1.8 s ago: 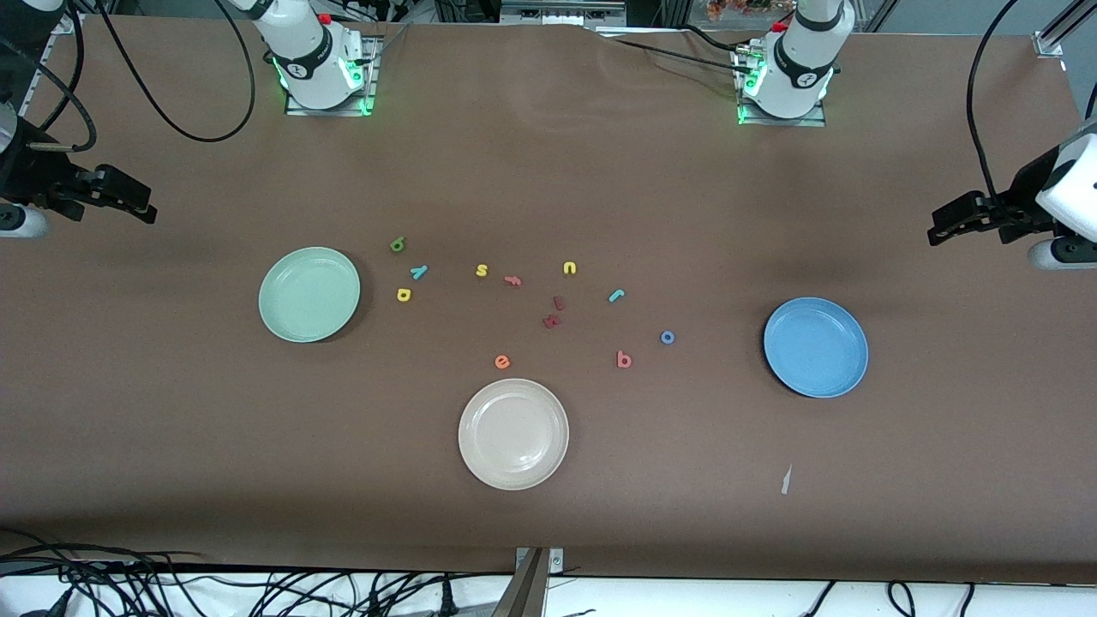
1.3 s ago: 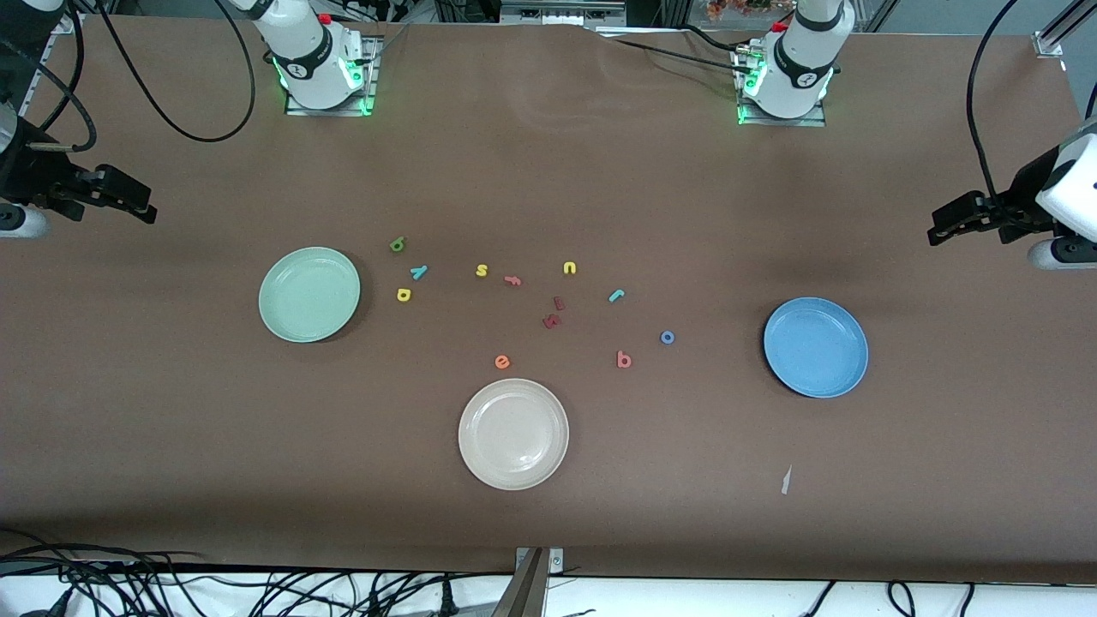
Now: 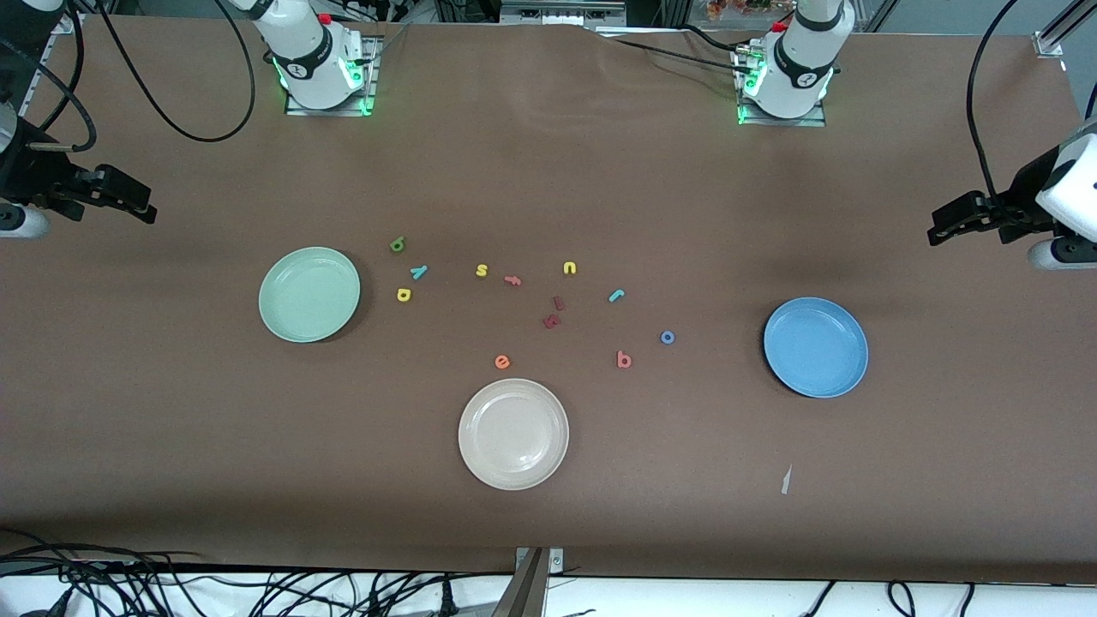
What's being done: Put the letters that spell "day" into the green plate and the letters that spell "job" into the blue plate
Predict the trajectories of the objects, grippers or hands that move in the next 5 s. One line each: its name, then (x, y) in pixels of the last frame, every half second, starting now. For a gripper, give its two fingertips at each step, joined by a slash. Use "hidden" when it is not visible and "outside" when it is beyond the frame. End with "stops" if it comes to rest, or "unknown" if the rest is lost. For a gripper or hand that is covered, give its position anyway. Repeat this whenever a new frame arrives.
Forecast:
robot's left gripper: (934, 238)/(999, 236) (934, 238)/(999, 236) (912, 251)/(974, 250) (817, 294)/(872, 297) (696, 332)/(747, 333) (655, 349)/(700, 347) (648, 343)/(691, 339) (648, 341)/(685, 337) (653, 340)/(678, 337) (656, 339)/(672, 337) (668, 333)/(681, 332)
robot's right gripper: (84, 215)/(151, 217) (85, 216)/(151, 218) (136, 237)/(199, 235) (216, 272)/(272, 274) (325, 292)/(369, 309) (376, 295)/(404, 315) (378, 287)/(405, 307) (390, 284)/(413, 301) (396, 287)/(411, 298) (399, 291)/(411, 299) (341, 292)/(355, 299)

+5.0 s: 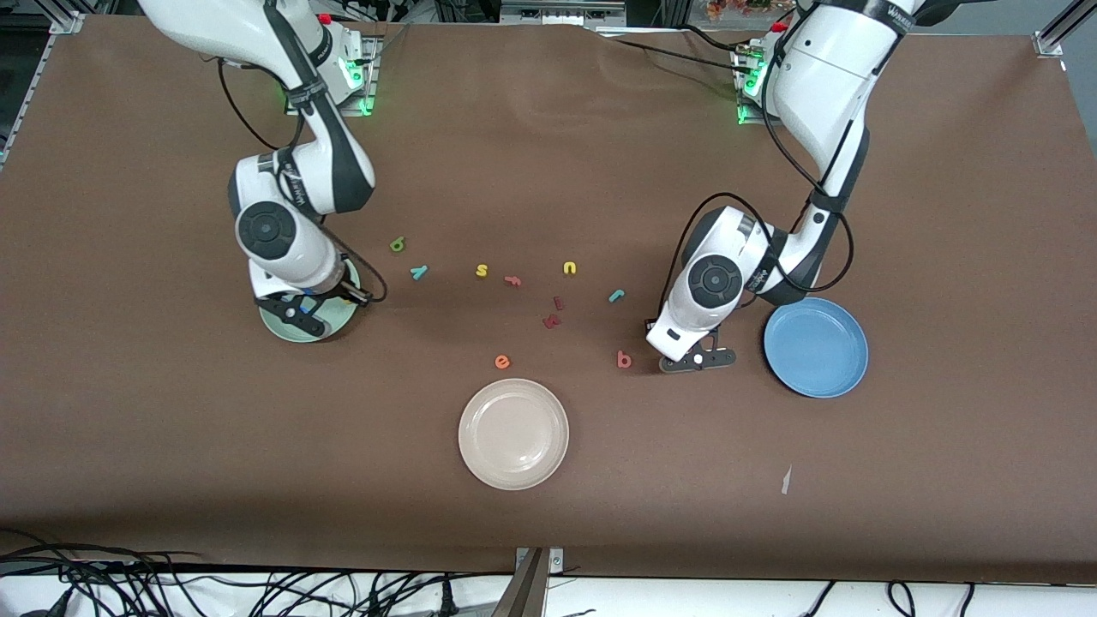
teal letter y: (418, 271) (418, 271) (418, 271) (418, 271) hidden hidden hidden hidden hidden (322, 295) (322, 295)
robot's left gripper: (667, 333)/(680, 332) (728, 331)/(743, 331) (808, 338)/(823, 342) (790, 343)/(832, 353) (693, 356)/(742, 356) (634, 360)/(681, 357) (609, 365)/(650, 361) (608, 362)/(639, 358) (616, 362)/(630, 360) (633, 368)/(647, 367) (738, 361)/(753, 363)
robot's right gripper: (344, 292)/(357, 299) (322, 291)/(342, 300) (339, 275)/(379, 294) (389, 266)/(421, 288) (408, 267)/(431, 282) (416, 273)/(424, 279) (382, 276)/(392, 281) (304, 286)/(320, 292) (320, 265)/(361, 282) (353, 241)/(389, 262) (372, 234)/(402, 254)

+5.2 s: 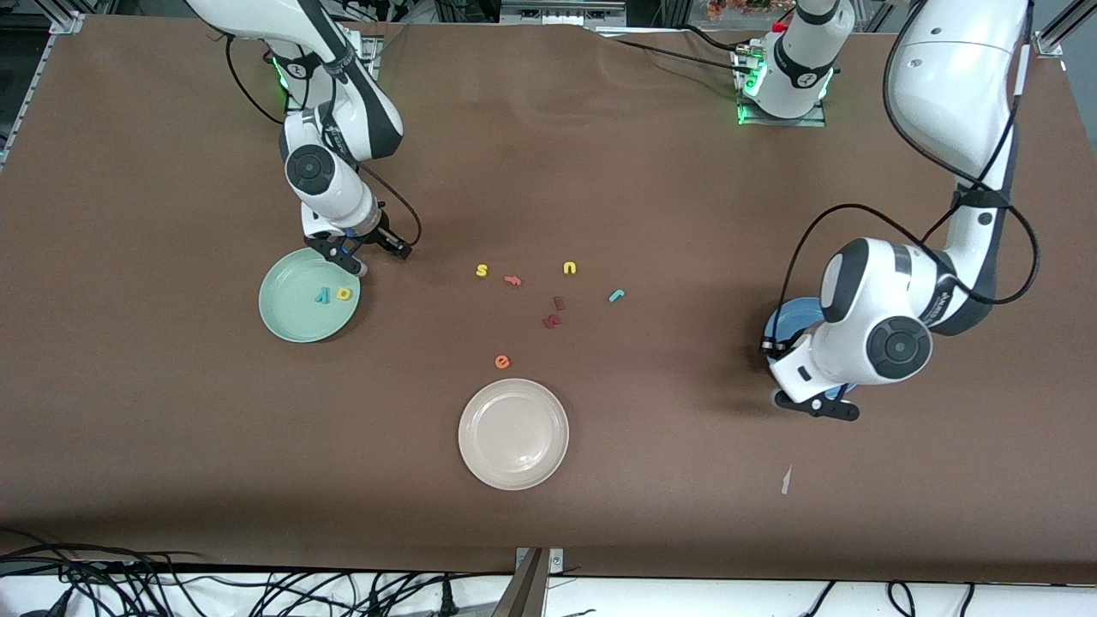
robot's left gripper: (774, 352)/(788, 355) (787, 345)/(801, 348) (766, 344)/(809, 352) (682, 325)/(729, 330) (636, 297)/(678, 318) (621, 278)/(657, 307) (609, 269)/(642, 298) (602, 274)/(634, 301) (604, 282)/(628, 301) (613, 293)/(618, 297) (649, 313)/(656, 317)
robot's right gripper: (378, 239)/(403, 255) (384, 239)/(405, 252) (393, 243)/(403, 249) (372, 245)/(383, 251) (293, 266)/(305, 270) (282, 285)/(308, 293) (223, 299)/(274, 306) (105, 283)/(167, 284) (76, 280)/(143, 281) (60, 237)/(128, 236) (72, 224)/(139, 222)

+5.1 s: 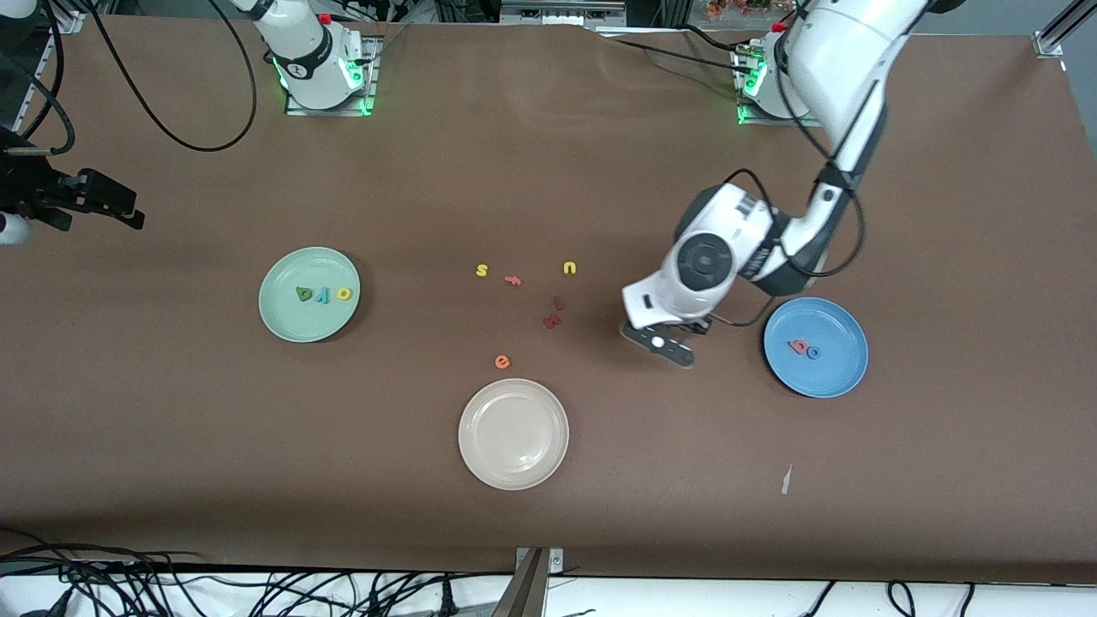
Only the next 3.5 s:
robot's left gripper: (660, 317)/(666, 321) (754, 343)/(761, 344) (821, 350)/(833, 351) (829, 353)/(876, 353) (879, 308)/(935, 305) (927, 288)/(989, 282) (924, 250)/(995, 247) (940, 237)/(1011, 233)

